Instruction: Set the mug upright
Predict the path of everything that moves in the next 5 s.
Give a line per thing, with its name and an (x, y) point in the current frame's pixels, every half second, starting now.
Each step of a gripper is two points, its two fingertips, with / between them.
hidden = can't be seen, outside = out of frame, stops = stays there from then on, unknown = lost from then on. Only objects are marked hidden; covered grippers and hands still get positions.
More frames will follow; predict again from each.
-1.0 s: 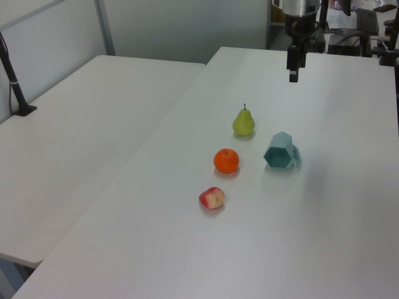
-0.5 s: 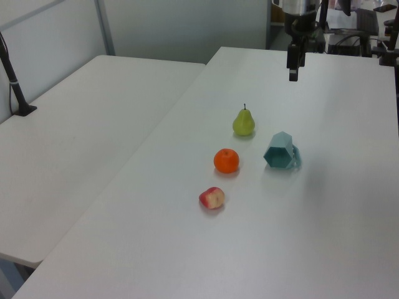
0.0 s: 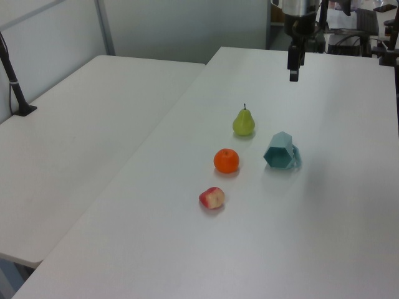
teal hexagonal mug: (282, 151) (282, 151) (282, 151) (282, 151) (282, 151) (282, 150) (287, 137) (288, 127) (272, 144) (271, 152) (272, 152)
robot gripper: (294, 80)/(301, 65) (292, 94)/(298, 75) (287, 131)/(290, 114) (280, 155)/(284, 140) (277, 168)/(281, 148) (279, 159)/(281, 149) (282, 142)/(283, 134) (282, 128)/(283, 121) (268, 137)/(270, 131) (268, 140)/(270, 134) (272, 137)/(274, 123)

